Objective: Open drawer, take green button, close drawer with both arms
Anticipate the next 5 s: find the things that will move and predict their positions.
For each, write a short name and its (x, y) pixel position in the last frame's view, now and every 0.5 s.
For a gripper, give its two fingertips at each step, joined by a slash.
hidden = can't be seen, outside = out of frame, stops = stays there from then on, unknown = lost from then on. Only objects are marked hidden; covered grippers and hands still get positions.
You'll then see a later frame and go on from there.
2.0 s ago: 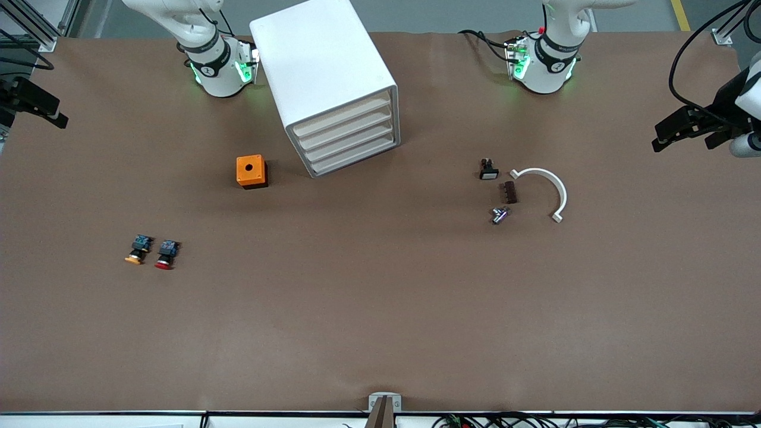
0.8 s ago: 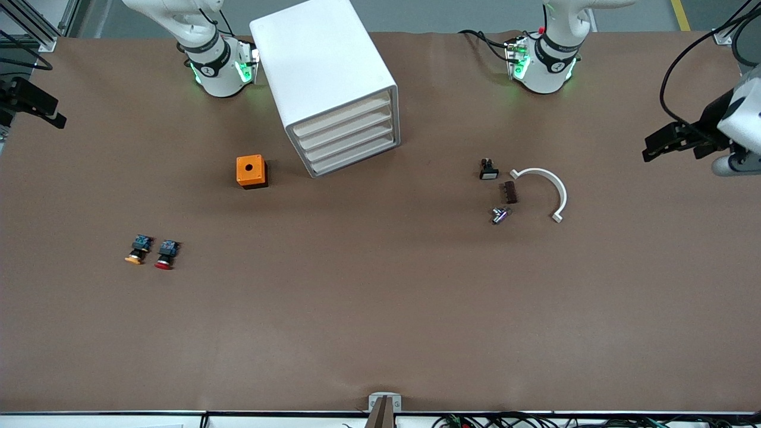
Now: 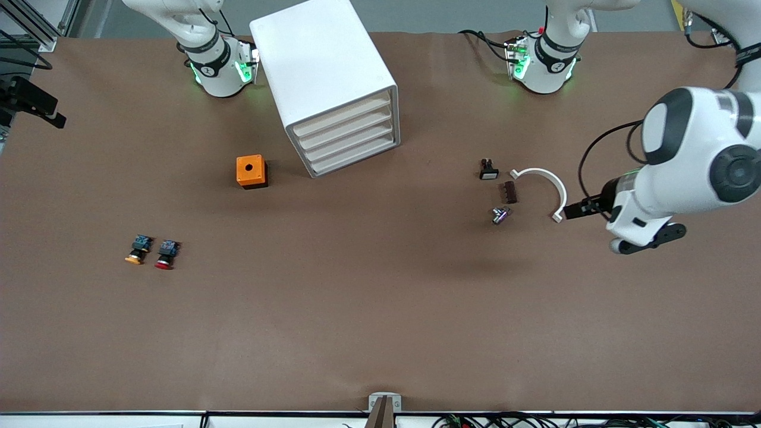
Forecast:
robot's left gripper: (566, 212)/(603, 200) (523, 222)/(553, 199) (469, 228)/(489, 199) (433, 213)/(445, 181) (413, 206)/(416, 175) (398, 184)/(398, 157) (386, 169)/(385, 151) (377, 154)/(376, 141) (372, 133)/(372, 122) (373, 130)/(373, 127) (375, 133)/(375, 131)

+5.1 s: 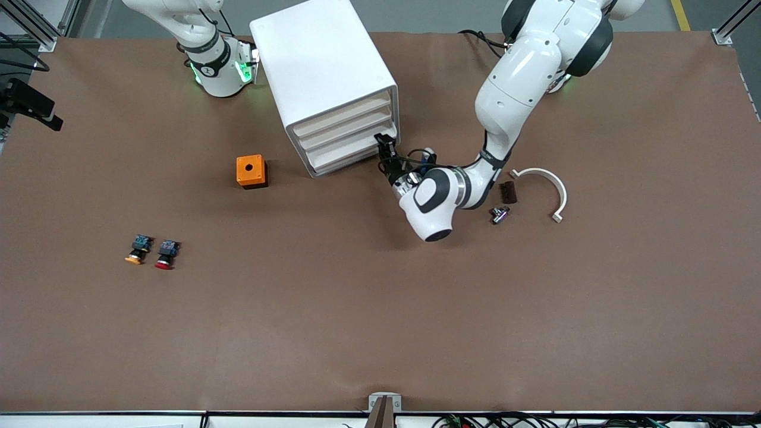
white drawer: (338, 119) (350, 143) (352, 147) (352, 147) (352, 147) (352, 148) (358, 157) stops
green push button: hidden (359, 144) (361, 147) (361, 147) (361, 147) (362, 148) (368, 156) stops
robot's left gripper: (376, 136)/(376, 134) (384, 163)/(384, 159) (392, 180)/(391, 175) (392, 183)/(392, 175) (387, 177)/(387, 170) (385, 173)/(385, 170) (393, 182)/(393, 179) (396, 187)/(396, 184) (400, 200)/(400, 182) (428, 218)/(434, 190) (456, 228)/(473, 200)
robot's right gripper: (9, 124)/(60, 127) (10, 126)/(61, 128) (29, 146)/(77, 148) (34, 167)/(81, 170) (40, 176)/(85, 179) (46, 182)/(90, 186) (56, 181)/(99, 188) (77, 179)/(118, 191) (106, 173)/(145, 189) (182, 159)/(217, 181) (263, 163)/(292, 189)

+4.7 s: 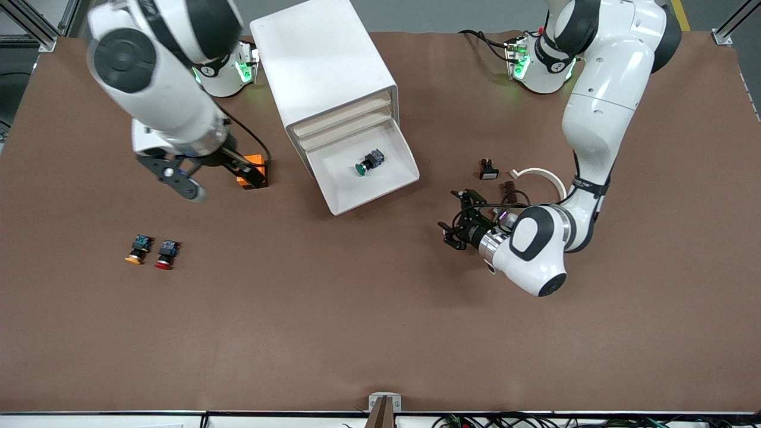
robot's left gripper: (440, 221)/(451, 193) (470, 233)/(492, 209) (494, 256)/(520, 235) (500, 280)/(526, 259) (486, 281)/(514, 262) (487, 283)/(514, 264) (490, 284)/(516, 265) (490, 285)/(517, 265) (492, 285)/(519, 265) (486, 284)/(514, 266) (476, 275)/(505, 259)
robot's right gripper: (222, 158)/(255, 182) (286, 164)/(313, 191) (330, 163)/(353, 189) (347, 158)/(369, 182) (351, 153)/(375, 176) (356, 151)/(378, 174) (361, 149)/(383, 172) (362, 151)/(384, 173) (363, 152)/(382, 173) (368, 158)/(378, 168) (368, 166)/(378, 176)

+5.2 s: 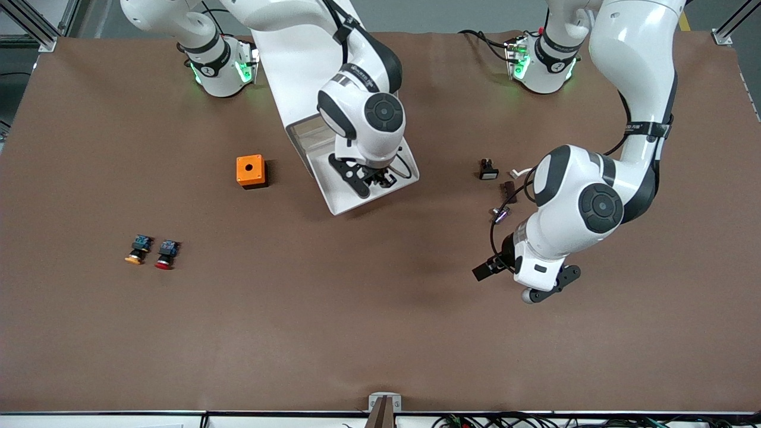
white drawer: (360, 162) (360, 162) (360, 162) (360, 162) (360, 162) (360, 161) (359, 161) (357, 157) (349, 142) (343, 128) (338, 118)
green push button: (367, 174) (329, 214) (279, 245) (228, 253) (192, 257) (187, 257) (193, 256) stops
robot's left gripper: (478, 274)/(507, 258) (477, 269)/(507, 253) (459, 256)/(489, 242) (432, 241)/(463, 226) (413, 230)/(443, 214) (396, 215)/(426, 202) (384, 203)/(414, 192) (378, 196)/(408, 187) (367, 182)/(396, 175) (358, 170)/(388, 165) (348, 157)/(377, 152)
robot's right gripper: (365, 170)/(376, 181) (328, 203)/(341, 212) (273, 233)/(288, 239) (221, 246)/(237, 248) (184, 252)/(200, 252) (166, 254)/(181, 255) (180, 253)/(195, 255) (190, 251)/(205, 254) stops

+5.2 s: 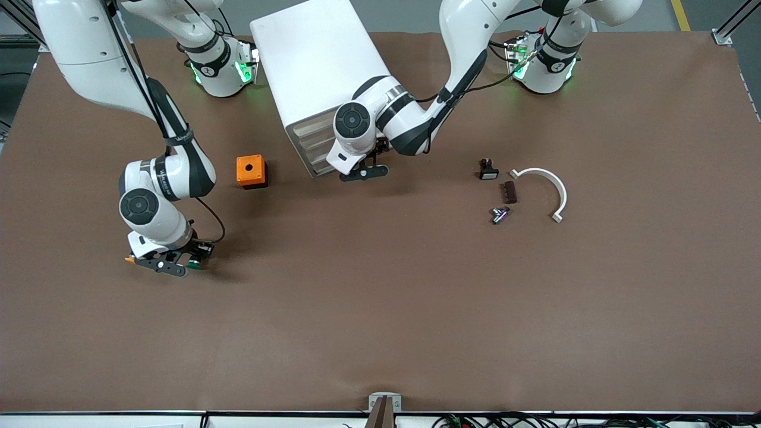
robot's left gripper: (347, 155)/(376, 151) (345, 154)/(374, 148) (362, 185)/(391, 175) (405, 230)/(433, 212) (450, 247)/(475, 225) (492, 258)/(516, 234) (538, 242)/(573, 233) (614, 203)/(652, 201) (655, 171)/(697, 168) (652, 171)/(696, 171) (651, 182)/(697, 182)
robot's right gripper: (189, 251)/(203, 255) (188, 251)/(201, 255) (186, 251)/(199, 255) (187, 252)/(200, 256) (178, 250)/(206, 259) (169, 251)/(201, 258) (145, 238)/(181, 241) (80, 201)/(124, 201) (51, 185)/(95, 184) stops

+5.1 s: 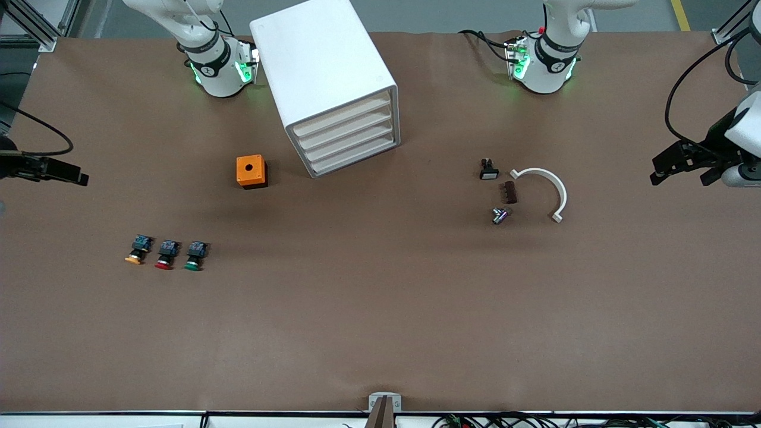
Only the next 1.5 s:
robot's left gripper: (653, 182)/(699, 182) (664, 182)/(712, 181) (667, 168)/(716, 167) (670, 164)/(720, 162)
robot's right gripper: (43, 177)/(86, 181) (19, 164)/(65, 169) outside/(49, 148) (7, 134)/(55, 138)

